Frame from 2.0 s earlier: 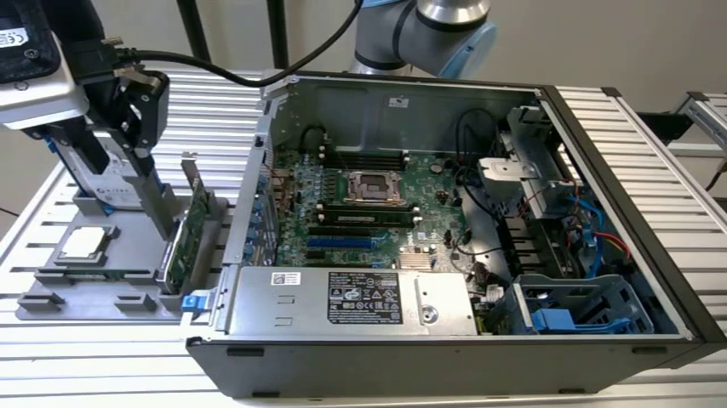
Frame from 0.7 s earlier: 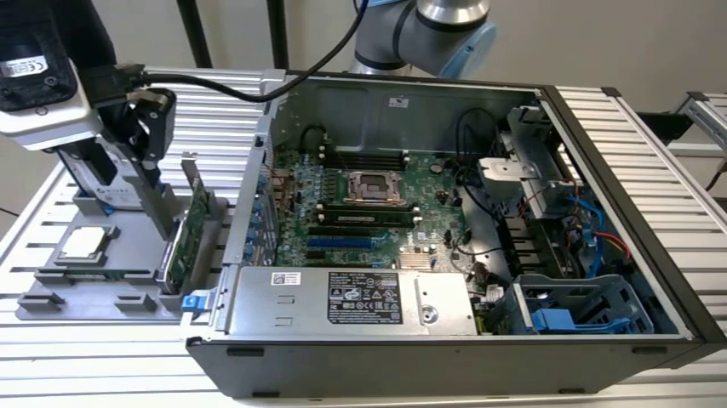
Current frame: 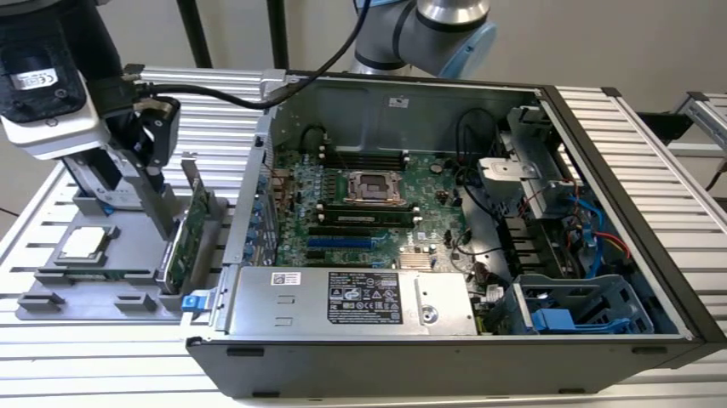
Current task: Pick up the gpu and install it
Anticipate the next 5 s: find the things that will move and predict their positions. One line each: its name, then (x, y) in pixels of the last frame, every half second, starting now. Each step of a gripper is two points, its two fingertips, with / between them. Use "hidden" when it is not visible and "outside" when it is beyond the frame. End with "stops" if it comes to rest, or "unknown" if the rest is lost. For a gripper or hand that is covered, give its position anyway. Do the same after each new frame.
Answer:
gripper: (179, 181)/(89, 176) (181, 183)/(91, 179) (184, 186)/(96, 182) (186, 190)/(99, 186) (187, 193)/(101, 188) (189, 196)/(104, 191) (190, 198)/(106, 193) (192, 200)/(109, 195) (195, 201)/(113, 197) (197, 204)/(116, 199) (199, 208)/(119, 203)

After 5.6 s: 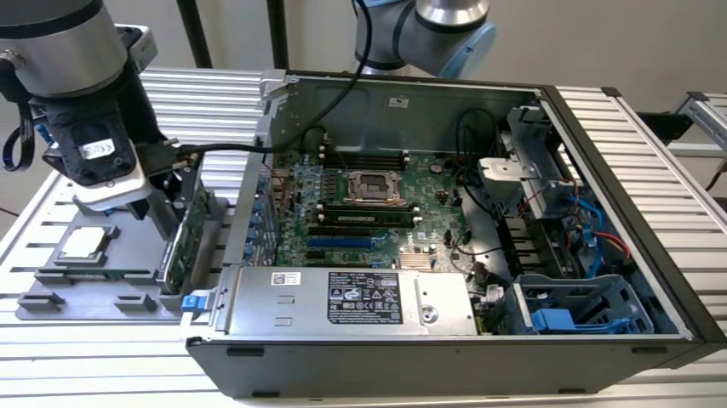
gripper: (201, 212)/(122, 208) (202, 217)/(124, 212) (204, 221)/(127, 217) (206, 226)/(130, 222) (206, 230)/(132, 226) (206, 234)/(133, 230) (207, 239)/(135, 235) (207, 242)/(136, 238) (208, 245)/(137, 241) stops

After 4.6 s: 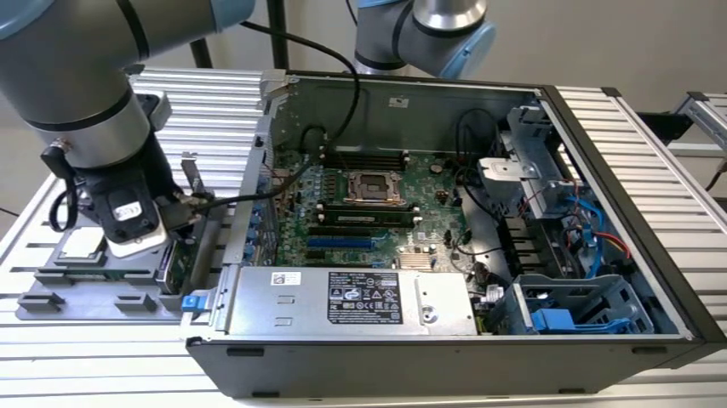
gripper: (209, 247)/(139, 243) (209, 248)/(139, 244) (210, 249)/(140, 246) (210, 249)/(140, 246) (210, 249)/(140, 246) (178, 253)/(178, 253) stops

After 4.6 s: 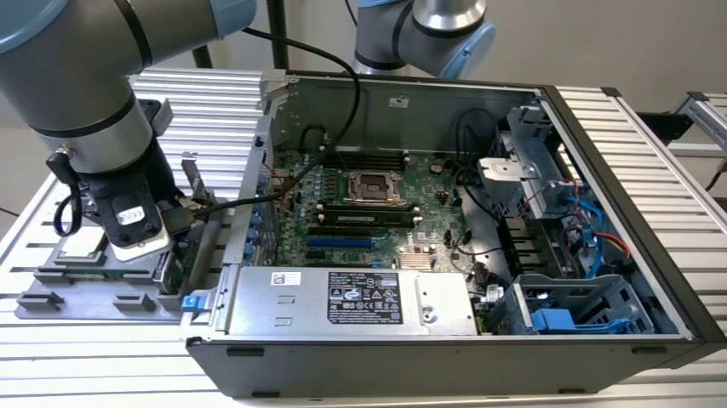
green graphics card: (183, 237) (183, 237) (182, 236) (181, 235) (179, 231) (177, 229) (176, 227) (174, 223) (172, 221) (170, 218) (168, 215)
gripper: (179, 254)/(179, 254) (179, 254)/(179, 254) (179, 253)/(179, 253) (177, 250)/(177, 250) (175, 246)/(175, 246) (174, 244)/(174, 244) (173, 242)/(173, 242) (171, 238)/(171, 238) (169, 235)/(169, 235) (167, 232)/(167, 232) (166, 229)/(166, 229)

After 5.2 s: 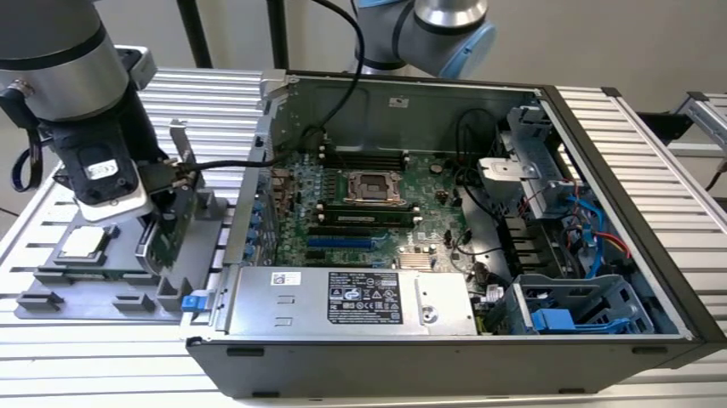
green graphics card: (167, 214) (166, 213) (166, 212) (165, 211) (164, 210) (163, 207) (161, 204) (160, 201) (158, 197) (156, 194) (155, 190)
gripper: (165, 228)/(165, 228) (164, 226)/(164, 226) (164, 225)/(164, 225) (164, 225)/(164, 225) (163, 224)/(163, 224) (161, 221)/(161, 221) (159, 217)/(159, 217) (158, 214)/(158, 214) (156, 211)/(156, 211) (154, 208)/(154, 208) (152, 204)/(152, 204)

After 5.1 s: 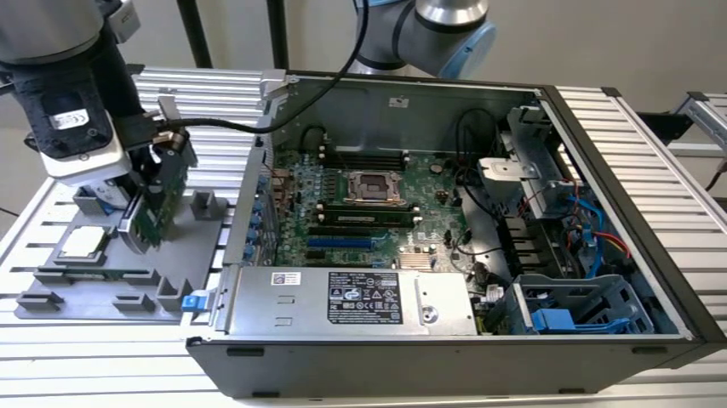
green graphics card: (154, 189) (153, 186) (151, 182) (150, 178) (148, 175) (147, 172) (146, 169) (144, 165) (142, 160) (140, 155) (139, 152)
gripper: (152, 204)/(152, 204) (150, 200)/(150, 200) (148, 197)/(148, 197) (147, 194)/(147, 194) (145, 190)/(145, 190) (143, 187)/(143, 187) (141, 184)/(141, 184) (140, 181)/(140, 181) (137, 177)/(137, 177) (135, 172)/(135, 172) (132, 167)/(132, 167)

